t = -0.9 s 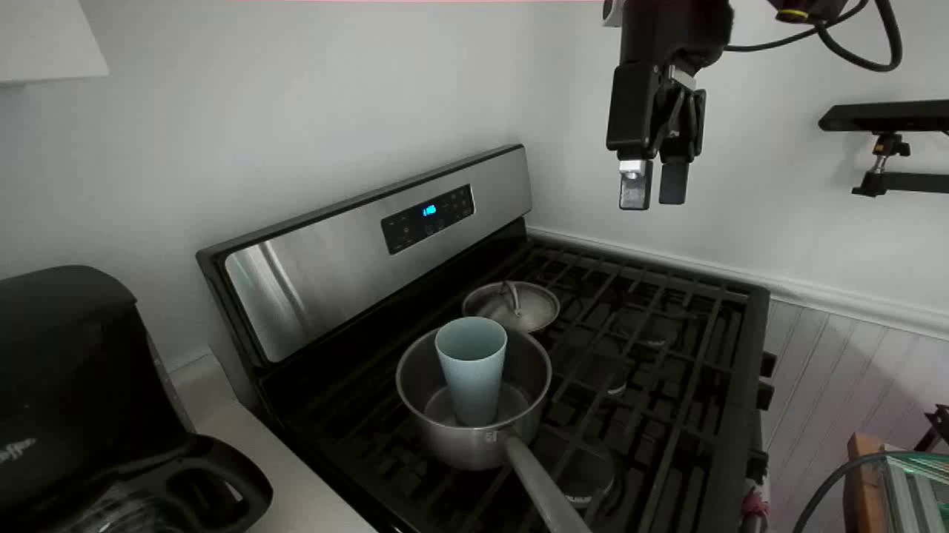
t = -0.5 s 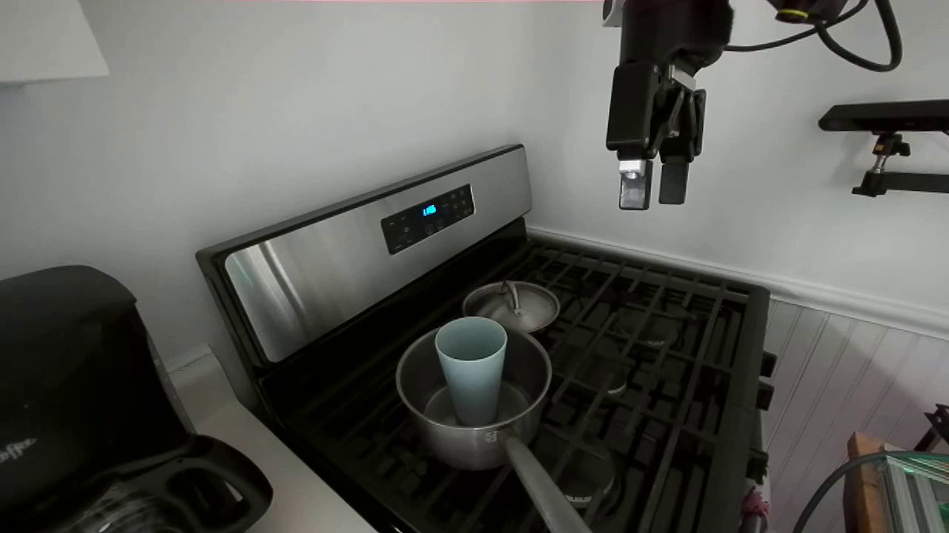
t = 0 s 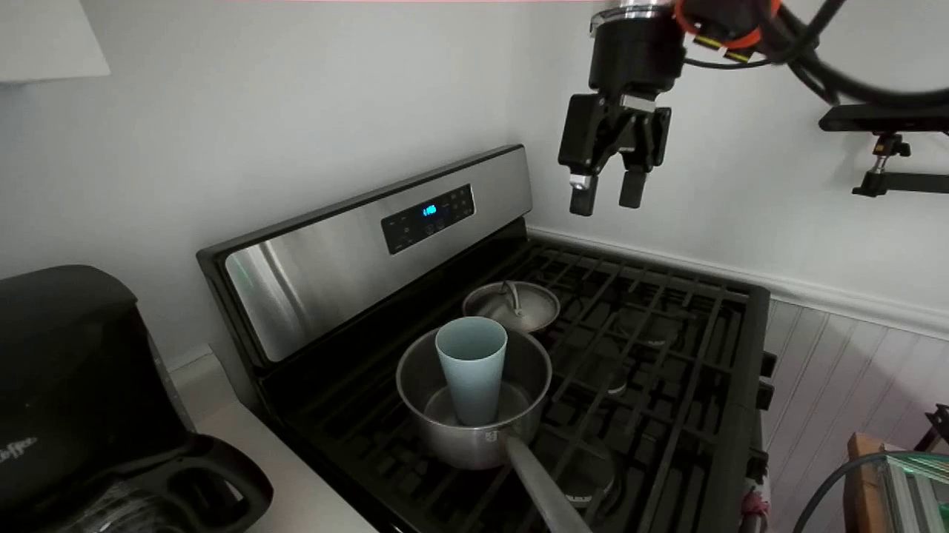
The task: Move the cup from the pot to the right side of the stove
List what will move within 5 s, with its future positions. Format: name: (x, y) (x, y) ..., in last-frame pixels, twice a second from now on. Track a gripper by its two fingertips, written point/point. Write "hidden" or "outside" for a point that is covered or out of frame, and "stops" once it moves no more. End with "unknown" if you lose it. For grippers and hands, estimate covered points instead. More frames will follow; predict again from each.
light blue cup: (472, 370) (472, 370) (472, 370) (472, 370) (472, 370) (472, 370) (472, 370) (472, 370) (465, 365) (474, 333) (495, 285)
gripper: (626, 207)/(581, 215) (583, 251)/(541, 271) (555, 248)/(514, 268) (525, 280)/(479, 306) (515, 314)/(463, 339) (518, 317)/(467, 342) (524, 313)/(473, 336) (512, 321)/(468, 341) (498, 331)/(480, 340) (479, 317)/(477, 319) (516, 231)/(514, 232)

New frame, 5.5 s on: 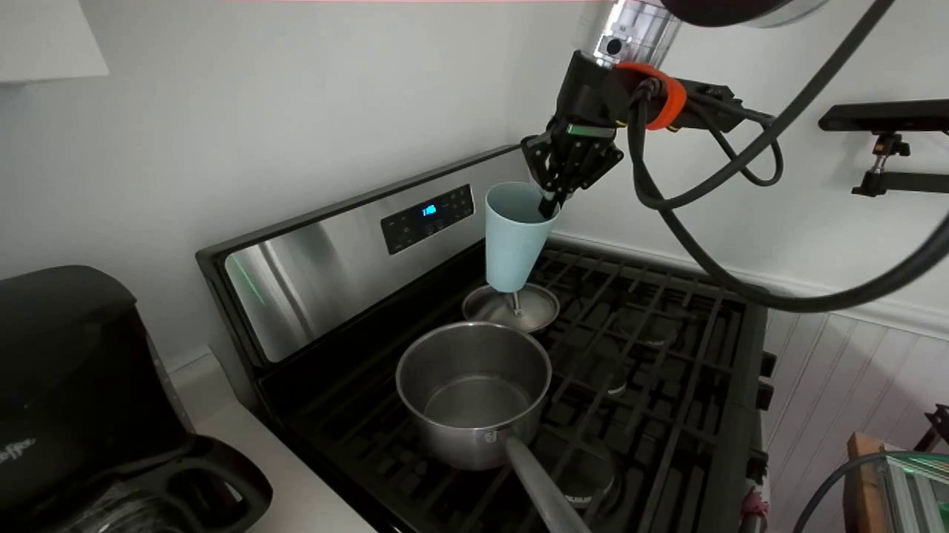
light blue cup: (517, 234) (560, 248) (577, 263) (596, 265) (616, 258) (618, 251) (621, 250) stops
gripper: (549, 214)/(547, 214) (593, 224)/(591, 224) (604, 252)/(601, 252) (627, 248)/(625, 248) (646, 244)/(644, 244) (642, 241)/(640, 241) (644, 241)/(643, 240) (651, 242)/(637, 237) (667, 234)/(632, 222) (655, 205)/(610, 192) (602, 219)/(553, 213)

